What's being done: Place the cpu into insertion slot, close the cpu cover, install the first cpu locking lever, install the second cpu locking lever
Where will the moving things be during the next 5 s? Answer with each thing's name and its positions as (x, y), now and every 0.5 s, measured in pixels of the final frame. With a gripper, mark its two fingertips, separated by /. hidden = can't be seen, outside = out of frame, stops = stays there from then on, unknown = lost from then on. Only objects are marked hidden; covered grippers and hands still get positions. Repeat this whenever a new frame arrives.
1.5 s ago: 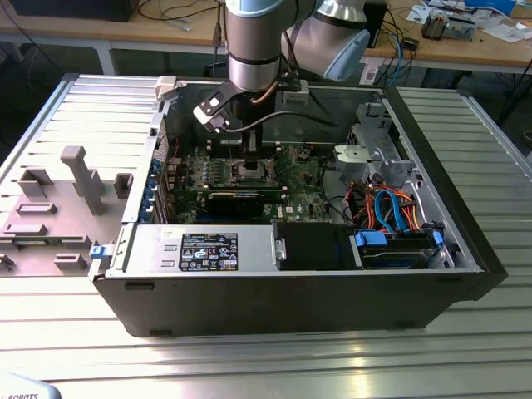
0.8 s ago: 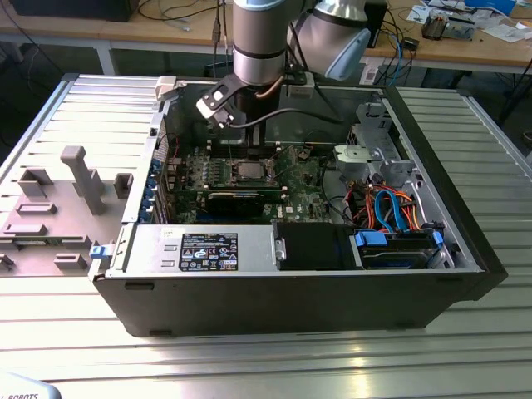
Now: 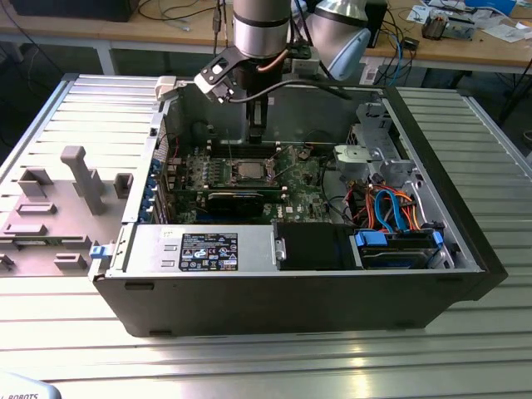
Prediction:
gripper: (255, 144)/(255, 141) (260, 142)/(260, 140) (262, 143)/(262, 141) (263, 143)/(263, 141) (264, 143)/(264, 141) (265, 144)/(265, 141) (268, 144)/(268, 142) (272, 144)/(272, 142) (275, 144)/(275, 142) (278, 144)/(278, 142) (281, 144)/(281, 142)

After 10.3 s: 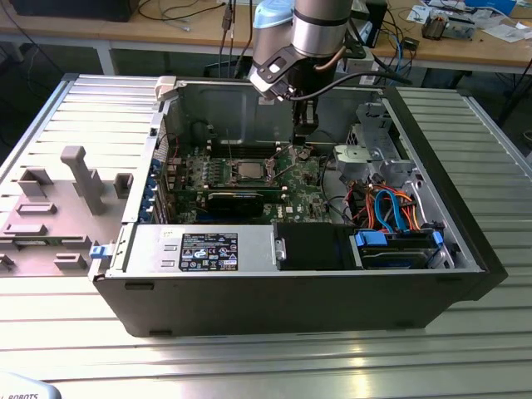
gripper: (297, 145)/(297, 142) (298, 145)/(297, 142) (299, 145)/(298, 142) (299, 145)/(299, 143) (300, 145)/(299, 143) (300, 145)/(300, 143) (301, 146)/(301, 144) (302, 148)/(302, 145) (303, 150)/(303, 148) (305, 153)/(304, 151) (304, 156)/(304, 154)

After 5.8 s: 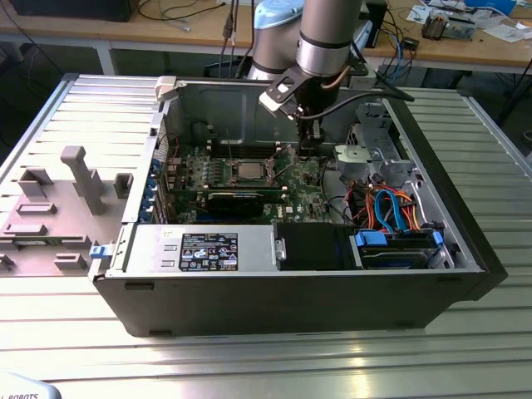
metal CPU locking lever: (283, 170) (282, 169) (279, 167) (278, 167) (277, 166) (276, 165) stops
gripper: (302, 156)/(301, 154) (298, 156)/(298, 154) (294, 156)/(294, 153) (292, 156)/(292, 153) (290, 156)/(290, 153) (287, 156)/(287, 153) (285, 156)/(284, 153) stops

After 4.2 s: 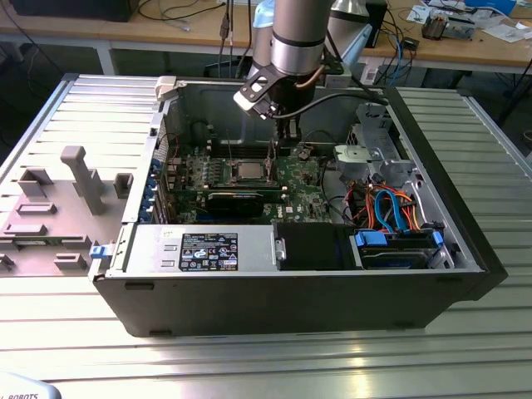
metal CPU socket cover: (269, 160) (269, 160) (268, 160) (252, 167) stops
gripper: (283, 156)/(282, 153) (282, 156)/(281, 153) (280, 156)/(280, 153) (279, 156)/(278, 153) (277, 156)/(277, 153) (273, 156)/(273, 154) (272, 156)/(271, 154) (270, 156)/(270, 154) (268, 157)/(268, 154) (266, 158)/(265, 155) (260, 160)/(259, 158)

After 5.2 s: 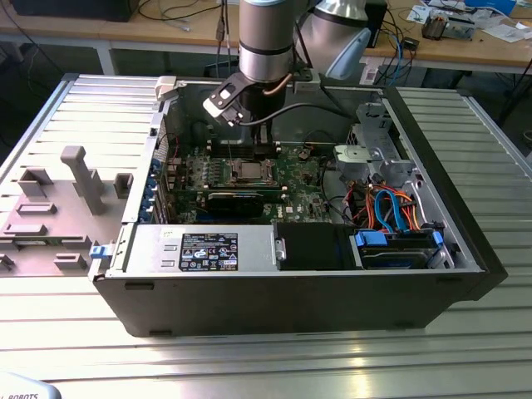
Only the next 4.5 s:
metal CPU locking lever: (262, 165) (258, 168) (255, 171) (254, 174) (253, 177) (253, 177) (253, 176) (254, 175) (255, 172) (256, 170)
gripper: (257, 162)/(257, 159) (249, 166)/(249, 163) (244, 169)/(244, 167) (242, 171)/(241, 169) (241, 172)/(241, 170) (241, 173)/(241, 170) (243, 172)/(242, 170) (243, 168)/(243, 166) (247, 168)/(247, 166) (249, 167)/(248, 164)

